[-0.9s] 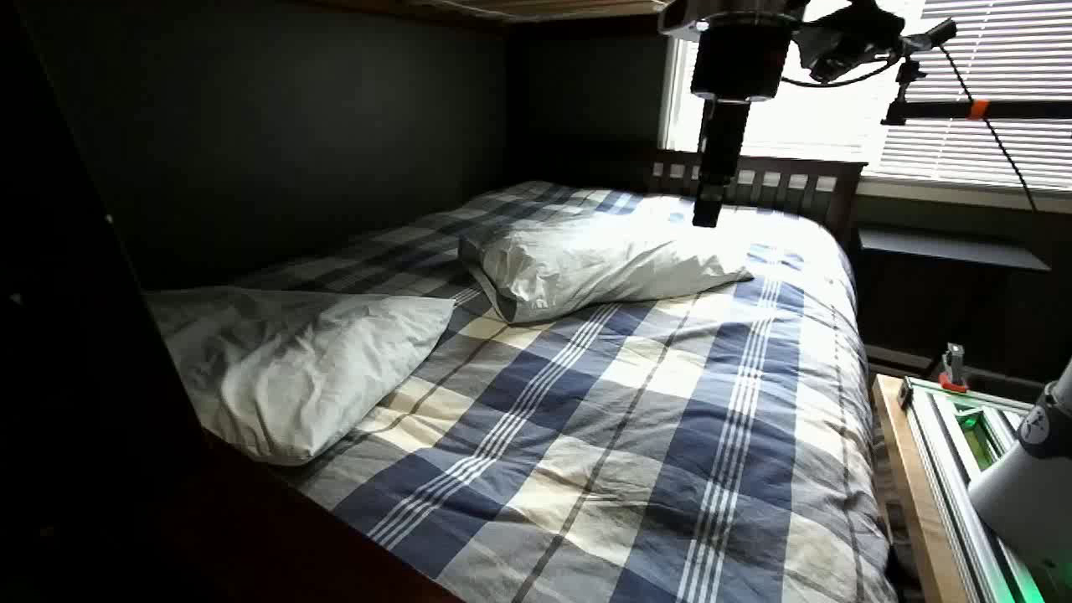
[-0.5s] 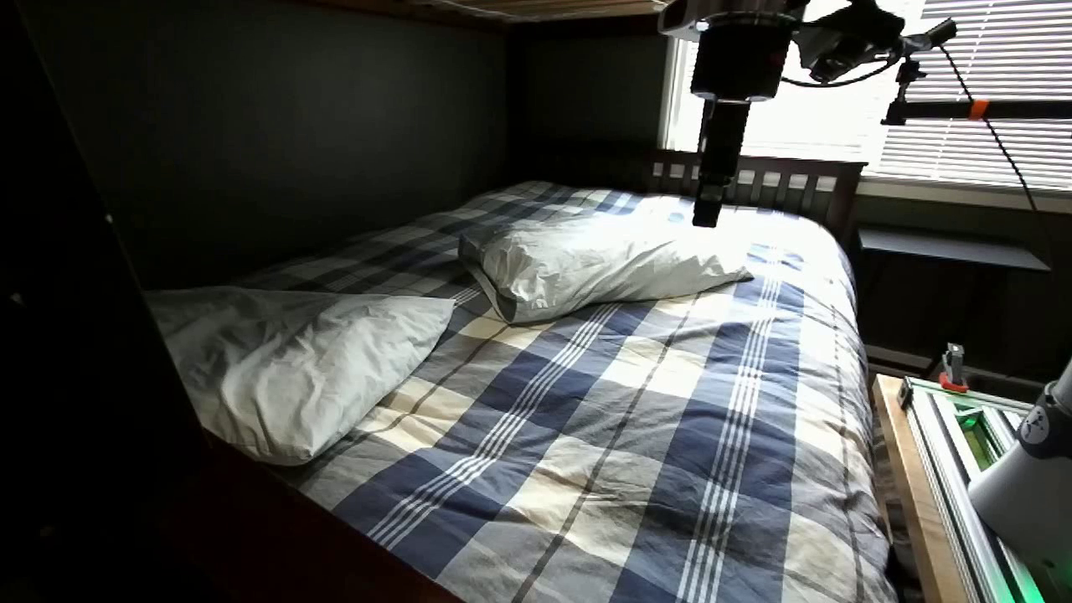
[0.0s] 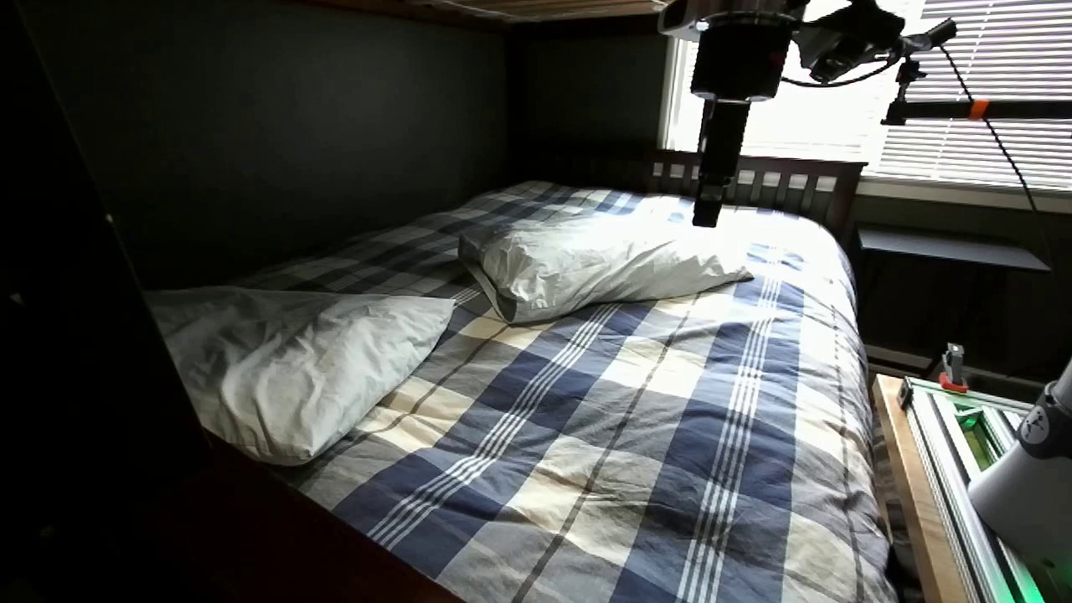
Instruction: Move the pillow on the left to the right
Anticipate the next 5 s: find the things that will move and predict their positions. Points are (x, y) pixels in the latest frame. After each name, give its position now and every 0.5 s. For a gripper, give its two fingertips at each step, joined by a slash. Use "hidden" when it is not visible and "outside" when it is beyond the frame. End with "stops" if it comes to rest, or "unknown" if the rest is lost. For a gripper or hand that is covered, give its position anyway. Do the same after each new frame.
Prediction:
gripper: (702, 216)/(703, 228) (702, 216)/(703, 228) (654, 253)/(640, 273) (576, 308)/(532, 322) (520, 329)/(470, 323) (508, 331)/(458, 322) (505, 326)/(456, 316) (479, 326)/(433, 313) (453, 345)/(411, 327) (427, 353)/(389, 329) (402, 350)/(385, 336)

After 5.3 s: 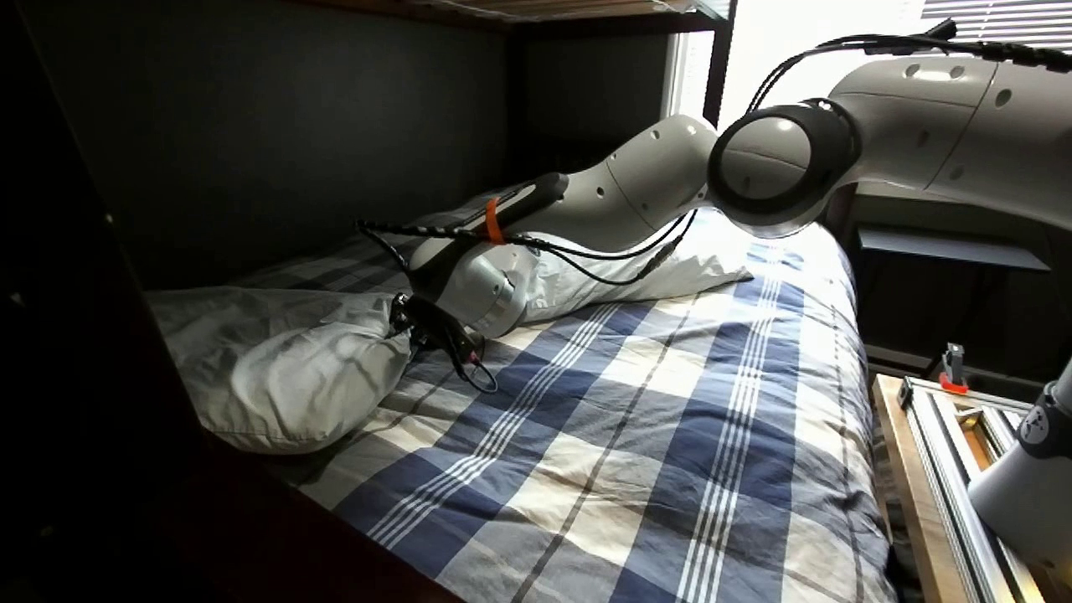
light gray pillow: (275, 357) (316, 333) (357, 309) (399, 284) (461, 254) (522, 225) (563, 206) (583, 210) (594, 221) (600, 228) (600, 228)
gripper: (398, 347)/(390, 340) (411, 305)/(406, 301) (449, 245)/(444, 242) (506, 194)/(501, 192) (555, 162)/(550, 161) (607, 147)/(603, 146) (656, 135)/(652, 134) (700, 142)/(696, 142) (700, 143)/(680, 141) (629, 150)/(596, 143) (574, 170)/(539, 165)

